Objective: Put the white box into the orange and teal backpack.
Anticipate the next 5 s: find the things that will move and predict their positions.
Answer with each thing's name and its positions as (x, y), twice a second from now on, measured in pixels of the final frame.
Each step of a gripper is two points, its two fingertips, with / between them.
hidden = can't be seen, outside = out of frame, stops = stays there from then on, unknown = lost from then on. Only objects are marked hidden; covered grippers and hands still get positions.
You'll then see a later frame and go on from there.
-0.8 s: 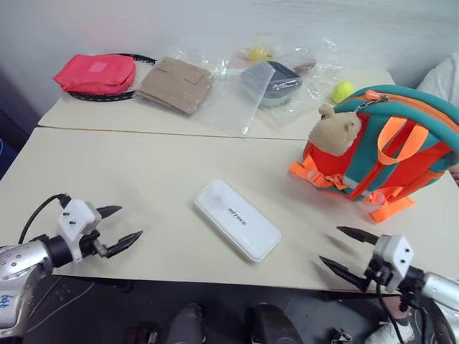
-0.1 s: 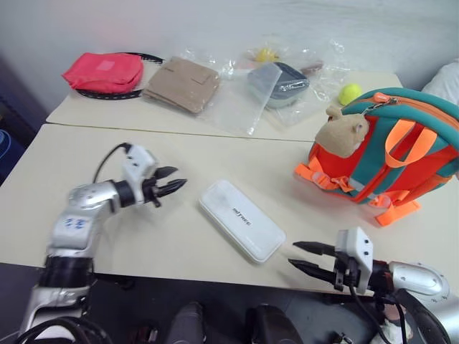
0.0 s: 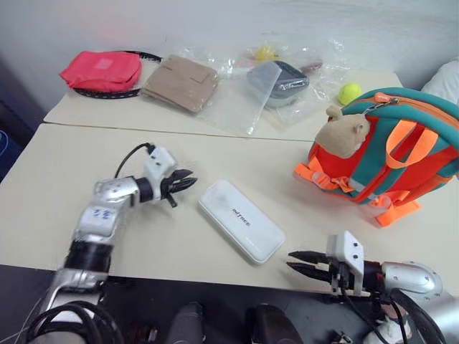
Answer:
white box: (241, 221) (241, 221) (243, 219) (245, 218) (246, 217) (241, 216) (234, 224) (228, 222) (211, 207) (176, 181) (154, 154)
orange and teal backpack: (386, 145) (386, 145) (386, 145) (386, 145) (386, 145) (386, 145) (386, 145) (386, 145) (383, 143) (343, 149) (308, 165)
beige plush zipper charm: (339, 133) (339, 133) (339, 133) (339, 133) (339, 133) (339, 133) (339, 133) (339, 133) (331, 129) (276, 131) (247, 167)
left gripper: (197, 178)/(193, 171) (212, 183)/(209, 181) (204, 190)/(202, 189) (197, 196)/(195, 197) (202, 202)/(191, 211) (224, 207)/(214, 216) (220, 223)/(214, 227) (210, 230)/(205, 229) (195, 219)/(190, 216) (167, 194)/(163, 192) (147, 174)/(141, 171)
right gripper: (286, 263)/(288, 254) (270, 254)/(271, 252) (282, 243)/(283, 241) (294, 232)/(295, 230) (302, 222)/(303, 220) (288, 220)/(289, 218) (304, 233)/(305, 231) (350, 216)/(371, 205) (339, 184)/(363, 174) (275, 182)/(291, 176) (267, 209)/(276, 201)

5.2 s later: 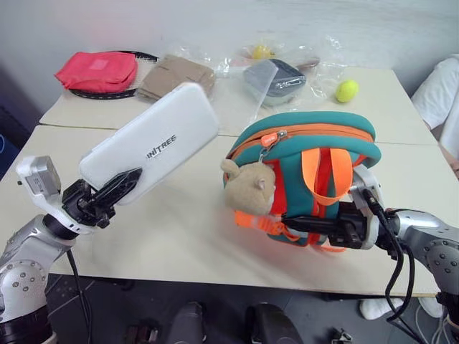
white box: (151, 143) (196, 166) (260, 150) hidden hidden hidden hidden hidden hidden hidden hidden
orange and teal backpack: (301, 173) (302, 176) (308, 172) (308, 170) (304, 170) (301, 170) (302, 174) (301, 175) (301, 173) (293, 169) (291, 167)
beige plush zipper charm: (250, 188) (252, 194) (254, 184) (248, 175) (257, 178) (265, 181) (268, 194) (257, 192) (232, 169) (194, 155) (203, 187)
left gripper: (142, 168)/(136, 165) (181, 187)/(176, 179) (237, 171)/(237, 153) (270, 159)/(268, 142) (257, 177)/(255, 144) (245, 194)/(242, 147) (253, 214)/(251, 163) (248, 220)/(247, 171) (227, 175)/(223, 153) (196, 156)/(186, 143) (204, 191)/(194, 176)
right gripper: (281, 221)/(288, 213) (277, 222)/(284, 214) (274, 223)/(281, 215) (268, 219)/(276, 211) (267, 216)/(275, 209) (266, 214)/(274, 207) (269, 219)/(277, 211) (268, 218)/(275, 211) (267, 217)/(274, 210) (264, 216)/(272, 209) (263, 206)/(272, 201)

